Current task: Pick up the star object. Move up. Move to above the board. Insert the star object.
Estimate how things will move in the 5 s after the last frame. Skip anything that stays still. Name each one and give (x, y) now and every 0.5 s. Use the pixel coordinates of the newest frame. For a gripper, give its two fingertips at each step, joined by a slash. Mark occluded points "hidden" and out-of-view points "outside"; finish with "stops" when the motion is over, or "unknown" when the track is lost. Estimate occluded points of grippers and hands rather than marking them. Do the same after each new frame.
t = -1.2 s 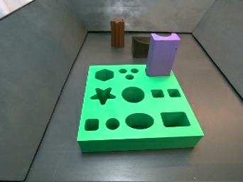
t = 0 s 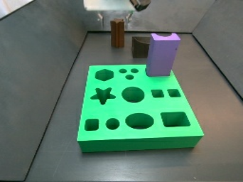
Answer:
brown star peg: (118, 33) (114, 33) (113, 33) (114, 23) (114, 13) (114, 4) (114, 0) hidden hidden hidden hidden
gripper: (126, 29)/(105, 29) (119, 31)/(110, 31) (119, 31)/(109, 31) (120, 26)/(110, 26) (120, 13)/(110, 14) outside outside outside outside outside outside

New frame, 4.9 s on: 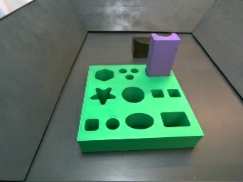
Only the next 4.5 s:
brown star peg: hidden hidden hidden (96, 17) (93, 44) (94, 55) (99, 67) (102, 74) (101, 80) (98, 84)
gripper: outside outside outside (104, 12)/(84, 9) (102, 47)/(85, 41) (102, 57)/(88, 49) (106, 68)/(93, 60) (107, 74)/(96, 66) (107, 79)/(97, 71) (103, 87)/(93, 78)

